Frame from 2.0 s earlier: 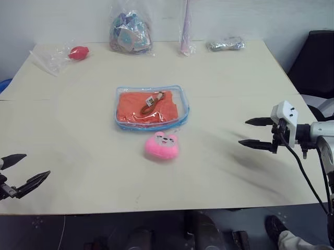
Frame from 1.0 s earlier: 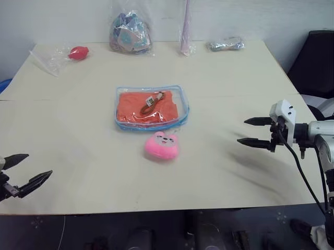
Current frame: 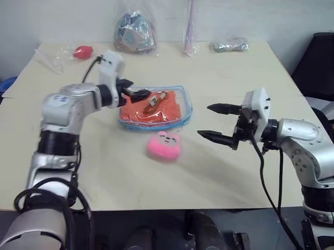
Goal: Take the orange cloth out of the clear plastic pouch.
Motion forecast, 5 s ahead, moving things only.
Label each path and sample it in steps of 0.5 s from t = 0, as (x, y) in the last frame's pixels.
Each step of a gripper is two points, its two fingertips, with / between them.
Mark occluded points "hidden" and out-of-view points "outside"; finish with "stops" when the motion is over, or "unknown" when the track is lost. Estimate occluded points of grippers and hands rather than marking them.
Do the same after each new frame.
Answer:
clear pouch with blue trim: (152, 108) (152, 108) (152, 108) (152, 108) (152, 108) (152, 108) (154, 107) (146, 113) (141, 117) (141, 118) (139, 118)
orange cloth: (148, 108) (148, 108) (148, 108) (148, 108) (148, 108) (148, 108) (149, 108) (141, 113) (136, 117) (136, 118) (134, 119)
brown strap keychain: (153, 103) (153, 103) (109, 107) (38, 125) (29, 150) hidden (29, 152) hidden hidden hidden hidden
pink plush bear: (162, 146) (162, 146) (162, 146) (162, 146) (162, 146) (162, 146) (162, 146) (164, 150) (166, 153) (165, 154) (163, 155)
left gripper: (134, 83)/(151, 92) (153, 99)/(161, 106) (113, 106)/(114, 108) (42, 119)/(39, 127) (27, 137)/(12, 158) (106, 117)/(105, 139) (132, 120)/(133, 129) (125, 128)/(125, 131) (118, 132)/(118, 135) (117, 136)/(118, 141) (113, 143)/(116, 155)
right gripper: (207, 107)/(197, 131) (204, 104)/(193, 129) (197, 109)/(189, 135) (185, 115)/(183, 143) (181, 118)/(183, 148) (188, 118)/(187, 146) (193, 119)/(189, 147) (197, 126)/(194, 154) (196, 130)/(196, 160) (191, 134)/(192, 160) (179, 144)/(181, 160)

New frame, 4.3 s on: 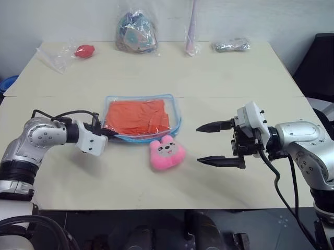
clear pouch with blue trim: (142, 118) (140, 118) (137, 119) (135, 119) (133, 119) (132, 120) (131, 120) (130, 120) (129, 120) (134, 121) (143, 129)
orange cloth: (137, 118) (135, 119) (132, 119) (130, 119) (129, 120) (128, 120) (128, 120) (127, 120) (126, 120) (130, 121) (139, 129)
pink plush bear: (166, 153) (164, 154) (161, 156) (158, 157) (148, 159) (138, 160) (133, 161) (132, 161) (130, 161) (119, 163) (87, 158)
left gripper: (118, 133)/(119, 136) (114, 140)/(117, 149) (110, 147)/(115, 163) (107, 153)/(113, 173) (114, 155)/(119, 175) (121, 157)/(125, 176) (128, 156)/(131, 173) (128, 158)/(130, 169) (128, 160)/(130, 166) (115, 161)/(117, 166) (83, 155)/(85, 161)
right gripper: (196, 130)/(197, 159) (184, 140)/(186, 160) (172, 150)/(175, 161) (161, 158)/(165, 162) (157, 154)/(160, 162) (153, 150)/(155, 163) (154, 144)/(156, 158) (157, 137)/(159, 148) (160, 129)/(163, 137) (164, 135)/(166, 137) (178, 140)/(180, 142)

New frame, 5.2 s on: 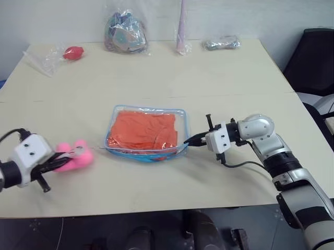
clear pouch with blue trim: (147, 133) (149, 132) (151, 132) (152, 132) (155, 130) (163, 125) (166, 125) (166, 125) (166, 124) (166, 124) (163, 122)
orange cloth: (143, 132) (145, 132) (146, 132) (148, 132) (151, 130) (160, 126) (164, 126) (164, 126) (164, 125) (164, 125) (161, 123)
pink plush bear: (74, 157) (77, 159) (81, 161) (83, 163) (86, 162) (97, 162) (103, 161) stops
left gripper: (69, 153)/(73, 158) (90, 144)/(92, 156) (110, 134)/(112, 155) (126, 129)/(128, 154) (131, 136)/(130, 142) (146, 127)/(146, 130) (151, 126)/(151, 128) stops
right gripper: (184, 142)/(185, 144) (187, 139)/(187, 152) (190, 137)/(189, 159) (193, 135)/(190, 164) (192, 134)/(190, 163) (179, 140)/(177, 151) (177, 141)/(174, 152) (176, 139)/(175, 151) (177, 138)/(176, 149) (177, 137)/(177, 147) (174, 135)/(174, 145)

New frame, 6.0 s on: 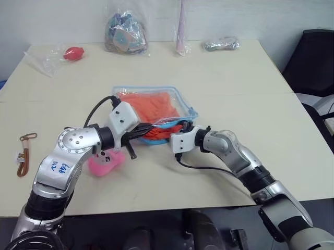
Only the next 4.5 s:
clear pouch with blue trim: (154, 114) (156, 120) (155, 118) (156, 118) (166, 119) (177, 119) (180, 120) (177, 123) (175, 122) (170, 122)
orange cloth: (151, 115) (153, 121) (152, 119) (153, 119) (161, 130) (169, 144) (177, 152) (211, 137) (255, 114) (259, 139)
pink plush bear: (105, 160) (105, 160) (105, 160) (105, 160) (113, 156) (120, 151) (126, 148) (128, 147) (127, 147) (122, 149)
left gripper: (153, 124)/(154, 127) (148, 130)/(149, 133) (151, 126)/(152, 129) (151, 126)/(152, 129) (157, 119)/(158, 121) (164, 110)/(165, 113) (163, 111)/(164, 114) (152, 117)/(157, 124) (145, 117)/(152, 136) (138, 121)/(141, 149)
right gripper: (164, 131)/(164, 140) (163, 132)/(164, 141) (150, 133)/(151, 140) (149, 134)/(149, 137) (159, 144)/(160, 147) (170, 157)/(172, 160) (185, 155)/(187, 160) (227, 122)/(229, 131) (265, 106)/(264, 115) (263, 149)/(266, 158)

